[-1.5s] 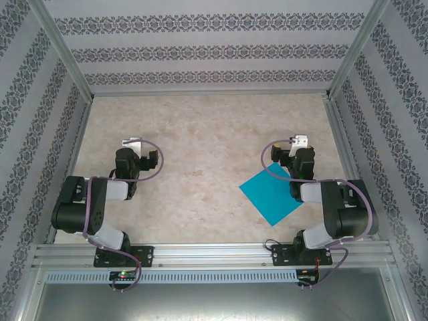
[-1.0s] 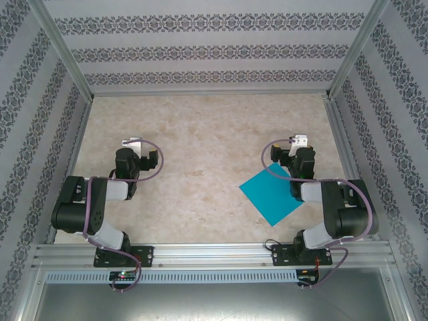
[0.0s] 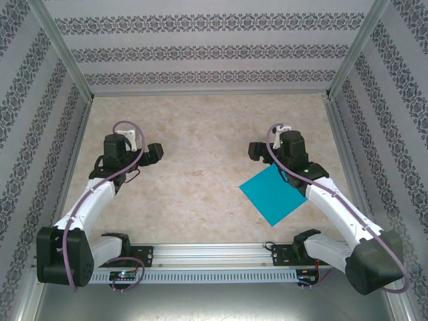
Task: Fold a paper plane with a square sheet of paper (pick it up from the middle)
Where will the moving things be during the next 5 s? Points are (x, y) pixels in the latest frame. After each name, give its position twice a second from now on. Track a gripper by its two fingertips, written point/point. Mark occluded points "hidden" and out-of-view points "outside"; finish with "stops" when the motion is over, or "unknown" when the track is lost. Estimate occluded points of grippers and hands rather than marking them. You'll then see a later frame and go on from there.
turquoise square paper sheet: (274, 193) (274, 193) (274, 193) (274, 193) (272, 192) (261, 188) (247, 186) (245, 186) (241, 185) (232, 184) (222, 181)
robot's left gripper: (140, 151)/(160, 148) (166, 163)/(182, 162) (170, 174)/(189, 177) (172, 177)/(191, 180) (172, 178)/(191, 182) (171, 181)/(190, 184) (169, 184)/(188, 187) stops
robot's right gripper: (253, 145)/(276, 146) (256, 174)/(280, 180) (260, 190)/(285, 190) (263, 191)/(287, 192) (257, 191)/(280, 192) (244, 186)/(266, 188) (222, 183)/(244, 188) (222, 177)/(245, 180) (236, 187)/(258, 181) (229, 188)/(250, 182) (210, 180)/(232, 179)

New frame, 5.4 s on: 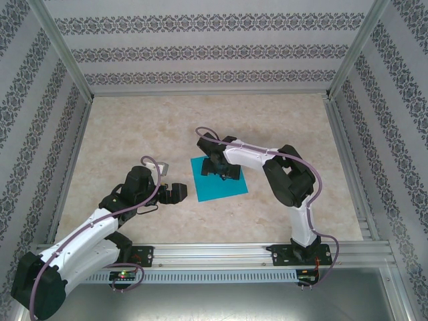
turquoise square paper sheet: (219, 177) (221, 174) (221, 174) (221, 173) (223, 172) (223, 172) (223, 172) (223, 171) (222, 171) (222, 171) (211, 166)
robot's right gripper: (211, 173)/(232, 176) (213, 169)/(235, 173) (214, 170)/(236, 167) (212, 170)/(233, 169) (214, 167)/(236, 168) (214, 166)/(236, 166) (212, 170)/(233, 170) (213, 171)/(233, 171) (214, 170)/(230, 170) (219, 169)/(226, 169) (205, 160)/(210, 160)

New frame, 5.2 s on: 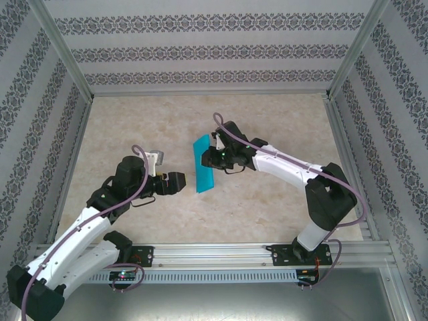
turquoise square paper sheet: (203, 164) (213, 177) (218, 180) (218, 181) stops
robot's left gripper: (167, 176)/(186, 178) (182, 176)/(198, 174) (200, 179)/(210, 177) (206, 180)/(213, 178) (205, 179)/(211, 178) (208, 175)/(213, 173) (211, 178)/(215, 177) (212, 179)/(216, 178) (213, 178)/(218, 178) (214, 178)/(219, 177) (211, 172)/(217, 172)
robot's right gripper: (203, 163)/(207, 163) (215, 175)/(218, 177) (219, 179)/(223, 181) (220, 180)/(224, 182) (220, 180)/(224, 182) (220, 180)/(224, 182) (220, 179)/(225, 182) (224, 178)/(231, 181) stops

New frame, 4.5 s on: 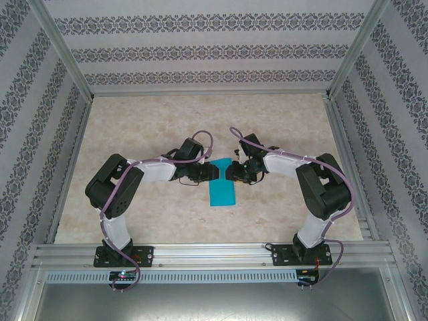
robot's left gripper: (214, 178)/(219, 177) (211, 172)/(217, 172) (209, 173)/(215, 172) (206, 172)/(213, 172) (206, 173)/(213, 173) (206, 173)/(213, 173) (206, 173)/(213, 173) (208, 175)/(214, 174) (210, 181)/(214, 180) stops

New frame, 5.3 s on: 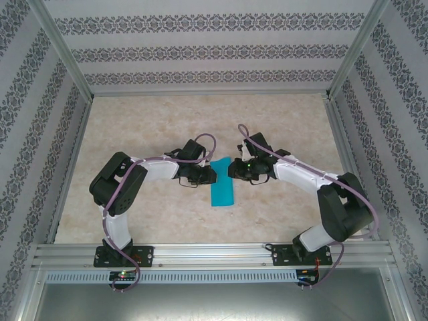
robot's right gripper: (229, 175)/(232, 176) (224, 182)/(225, 182) (231, 182)/(232, 182) (230, 181)/(231, 181) (226, 184)/(227, 184) (235, 188)/(235, 188) (227, 192)/(227, 192) (228, 195)/(229, 195) (238, 202)/(238, 202) (226, 198)/(227, 199) (231, 204)/(231, 204)

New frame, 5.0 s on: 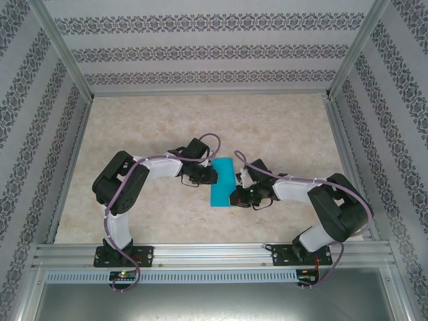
robot's right gripper: (231, 204)/(231, 204) (236, 201)/(237, 201) (226, 181)/(227, 181) (237, 181)/(237, 181) (226, 172)/(227, 172) (230, 173)/(230, 174) (238, 172)/(238, 172) (226, 168)/(226, 168) (233, 166)/(233, 166) (239, 163)/(239, 163) (227, 175)/(227, 175)

